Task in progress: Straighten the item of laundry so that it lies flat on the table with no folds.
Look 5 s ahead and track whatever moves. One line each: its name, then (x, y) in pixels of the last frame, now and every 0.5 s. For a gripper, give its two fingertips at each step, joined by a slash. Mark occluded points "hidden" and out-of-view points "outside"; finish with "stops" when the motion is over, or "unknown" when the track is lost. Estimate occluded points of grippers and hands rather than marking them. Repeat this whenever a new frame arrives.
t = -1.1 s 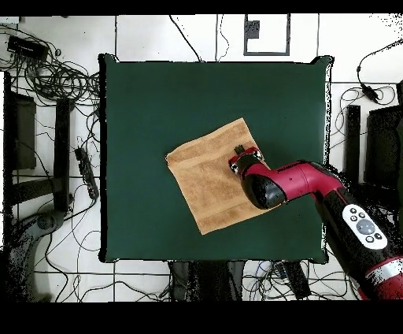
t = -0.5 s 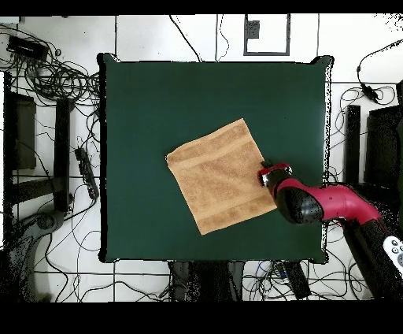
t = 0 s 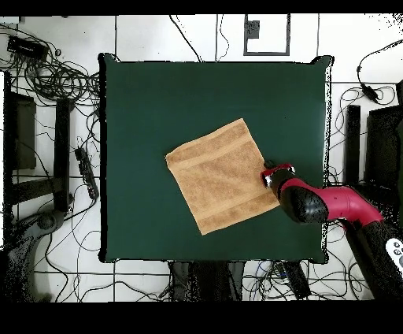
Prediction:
tan towel: (224, 176) (224, 176) (224, 176) (224, 176) (224, 176) (224, 176) (225, 171) (227, 157) (232, 135) stops
robot gripper: (266, 163)/(271, 161) (263, 161)/(268, 159) (258, 157)/(263, 154) (245, 151)/(250, 148) (238, 143)/(243, 140) (238, 135)/(243, 132) (239, 125)/(244, 122) (241, 110)/(246, 107) (249, 88)/(254, 86) (249, 94)/(254, 92) (250, 103)/(255, 101)

